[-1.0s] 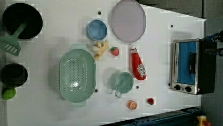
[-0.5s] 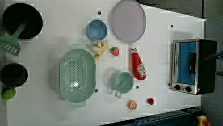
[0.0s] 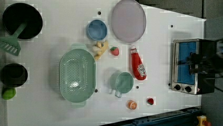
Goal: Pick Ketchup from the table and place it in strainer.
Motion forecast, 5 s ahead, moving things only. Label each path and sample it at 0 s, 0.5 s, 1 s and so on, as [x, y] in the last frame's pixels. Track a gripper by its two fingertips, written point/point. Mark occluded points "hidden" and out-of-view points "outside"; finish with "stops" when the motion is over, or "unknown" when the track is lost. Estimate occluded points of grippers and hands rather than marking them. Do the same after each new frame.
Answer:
red ketchup bottle: [138, 64] [138, 64] [138, 64] [139, 64] [140, 63] [150, 62] [174, 55] [166, 54] [128, 65] [93, 69] [81, 73]
black robot gripper: [178, 63]/[190, 71] [163, 64]/[175, 68] [148, 65]/[160, 66] [137, 67]/[149, 67] [135, 70]/[145, 69] [143, 71]/[152, 70] [164, 66]/[174, 65] [154, 67]/[165, 67] [115, 78]/[128, 77] [80, 82]/[93, 81] [76, 83]/[91, 82]

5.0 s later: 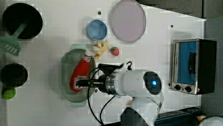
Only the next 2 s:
black robot gripper: [76, 83]/[91, 82] [103, 58]/[121, 66] [168, 43]/[179, 57] [205, 47]/[212, 65] [210, 51]/[218, 67]

